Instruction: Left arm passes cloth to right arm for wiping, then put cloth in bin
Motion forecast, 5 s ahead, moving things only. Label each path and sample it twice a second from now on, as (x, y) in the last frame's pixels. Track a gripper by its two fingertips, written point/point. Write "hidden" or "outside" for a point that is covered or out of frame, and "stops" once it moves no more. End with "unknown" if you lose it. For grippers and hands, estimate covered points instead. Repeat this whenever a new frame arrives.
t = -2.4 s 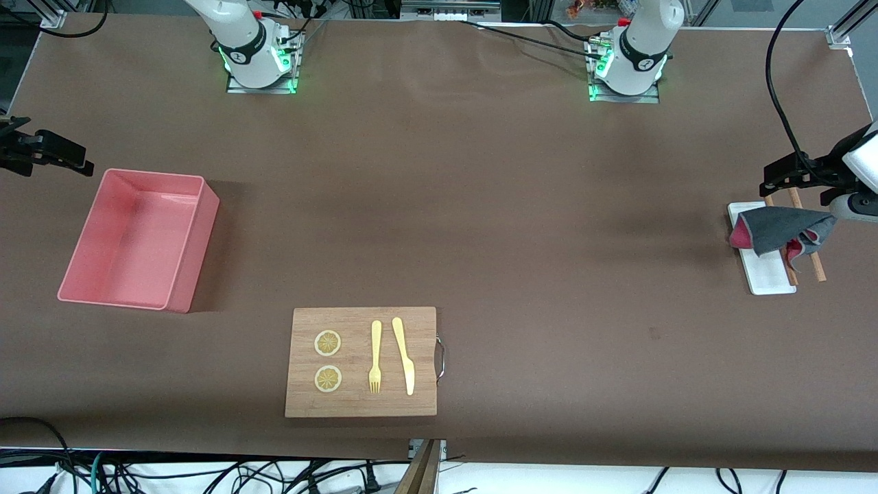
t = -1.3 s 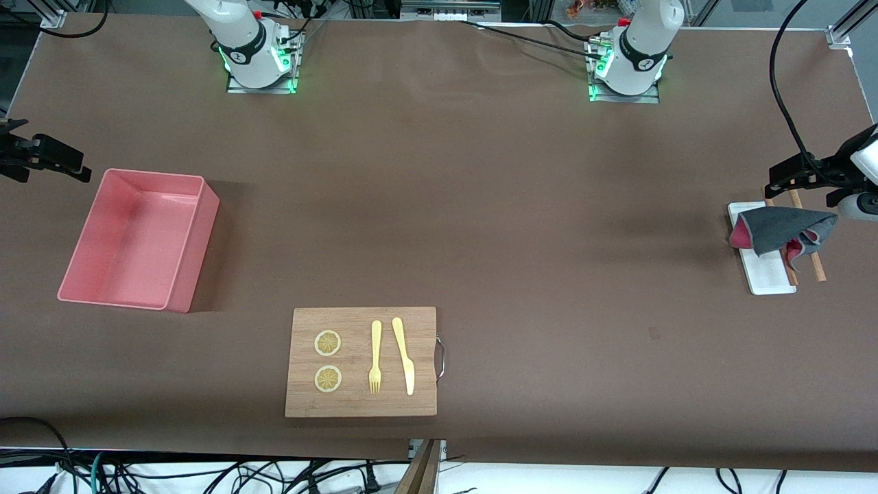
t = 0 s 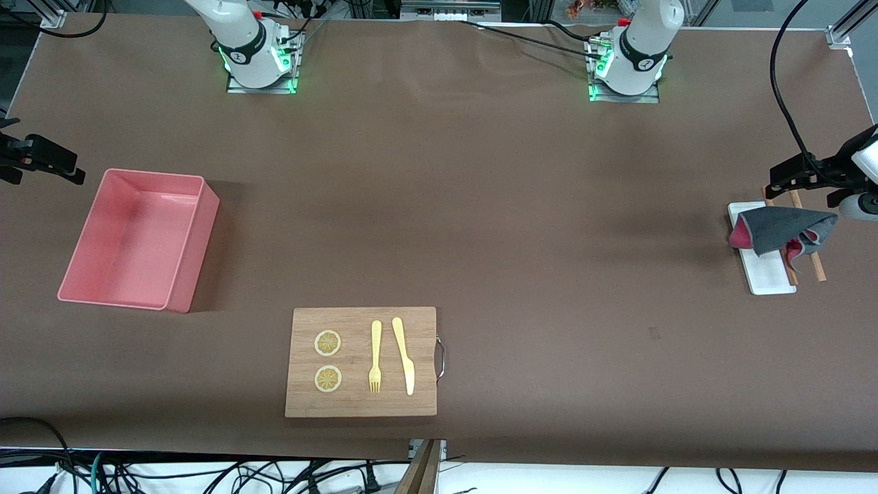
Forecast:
grey and pink cloth: (782, 231) (782, 231) (782, 231) (782, 231) (782, 231) (777, 229) (764, 231) (683, 250) (576, 215) (487, 200) (424, 204)
robot's left gripper: (769, 194)/(826, 201) (774, 206)/(827, 216) (809, 236)/(854, 243) (798, 239)/(839, 245) (799, 238)/(825, 242) (805, 233)/(807, 234) (797, 232)/(798, 233) (699, 233)/(701, 234) (576, 206)/(578, 206) (484, 180)/(486, 180) (414, 193)/(416, 192)
robot's right gripper: (21, 179)/(80, 179) (21, 179)/(79, 179) (21, 180)/(80, 180) (22, 180)/(80, 181) (25, 181)/(83, 181) (36, 185)/(93, 184) (52, 192)/(107, 191) (77, 194)/(129, 197) (151, 197)/(197, 210) (214, 221)/(252, 242) (282, 225)/(309, 255)

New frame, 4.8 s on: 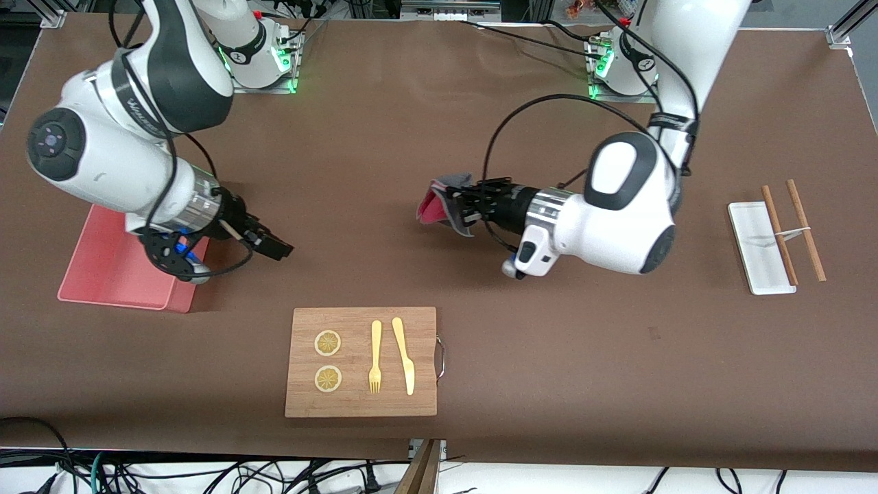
grey and pink cloth: (447, 204) (391, 204) (378, 210) (379, 210) (381, 211) (385, 216) (390, 221) (367, 226) (364, 234) (401, 225) (412, 217)
robot's left gripper: (446, 190)/(447, 189) (388, 194)/(389, 193) (375, 200)/(376, 198) (374, 200)/(375, 199) (375, 202)/(376, 200) (377, 205)/(379, 203) (378, 207)/(380, 203) (391, 228)/(408, 204) (448, 199)/(482, 175) (569, 176)/(605, 154) (675, 153)/(720, 141)
robot's right gripper: (257, 225)/(288, 251) (304, 226)/(328, 259) (340, 216)/(364, 249) (337, 206)/(361, 239) (339, 206)/(356, 230) (350, 213)/(352, 215) (355, 212)/(355, 213) (354, 212)/(355, 213) (356, 211)/(357, 212) (390, 196)/(391, 197) (412, 184)/(413, 185)

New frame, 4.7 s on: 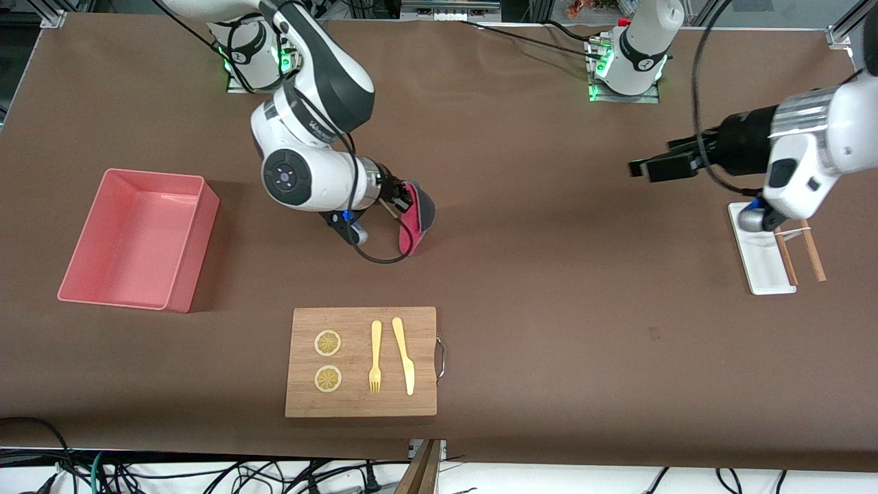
grey and pink cloth: (416, 215) (409, 219) (403, 222) (365, 226) (318, 232) (314, 235) (327, 236) (340, 238) (354, 236) (367, 233) (364, 229)
robot's left gripper: (629, 167)/(665, 147) (699, 159)/(750, 152) (699, 185)/(752, 181) (702, 201)/(752, 199) (722, 216)/(773, 215) (722, 216)/(775, 216) (723, 217)/(775, 216) (715, 219)/(767, 216) stops
robot's right gripper: (403, 187)/(403, 188) (409, 186)/(409, 186) (369, 204)/(369, 204) (303, 211)/(304, 212) (247, 218)/(248, 218) (223, 225)/(224, 225) (286, 228)/(287, 228) (350, 222)/(350, 222) (395, 212)/(395, 213) (386, 217)/(386, 217) (322, 231)/(323, 231)

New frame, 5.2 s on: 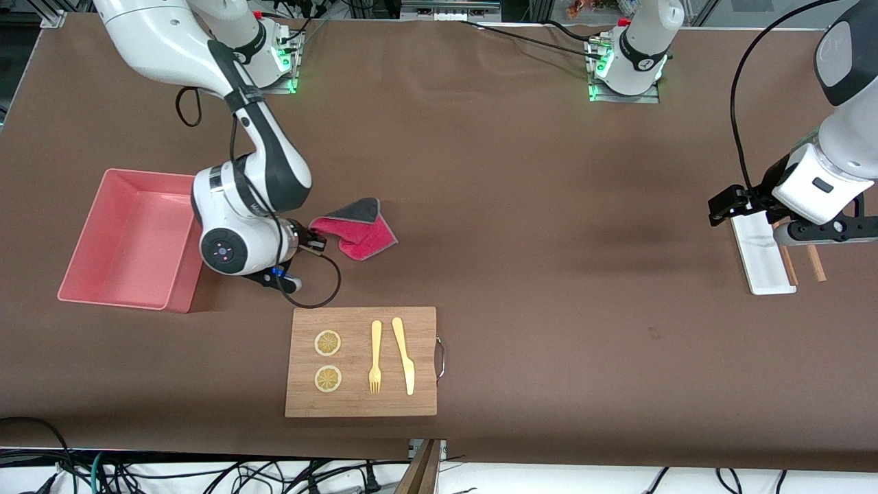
grey and pink cloth: (358, 228) (324, 234) (266, 248) (190, 233) (113, 217) (127, 227) (152, 243) (158, 247) stops
robot's right gripper: (308, 232)/(309, 233) (257, 240)/(257, 240) (211, 234)/(212, 235) (126, 201)/(127, 201) (48, 185)/(49, 185) (70, 204)/(70, 204) (116, 224)/(117, 224) (133, 231)/(141, 230) (92, 232)/(132, 229) (67, 208)/(118, 208) (38, 176)/(95, 177)

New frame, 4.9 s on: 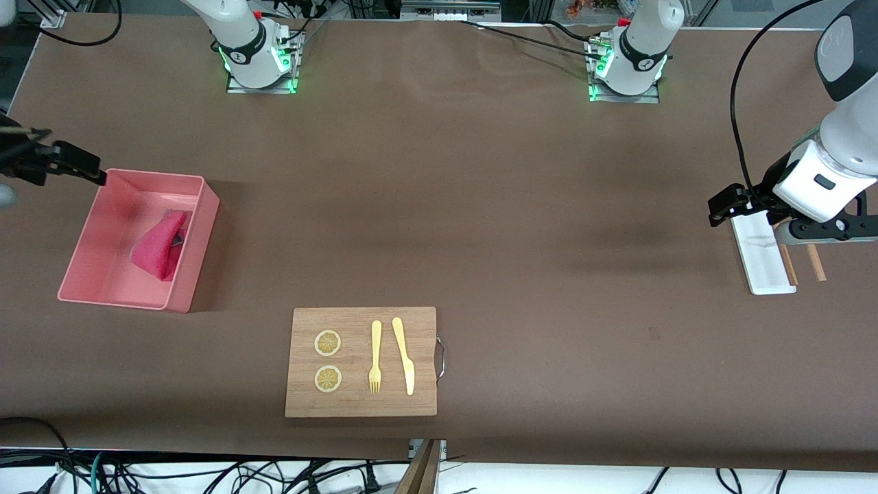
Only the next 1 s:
robot's right gripper: (46, 180)/(103, 181) (21, 155)/(80, 156) (32, 151)/(89, 156)

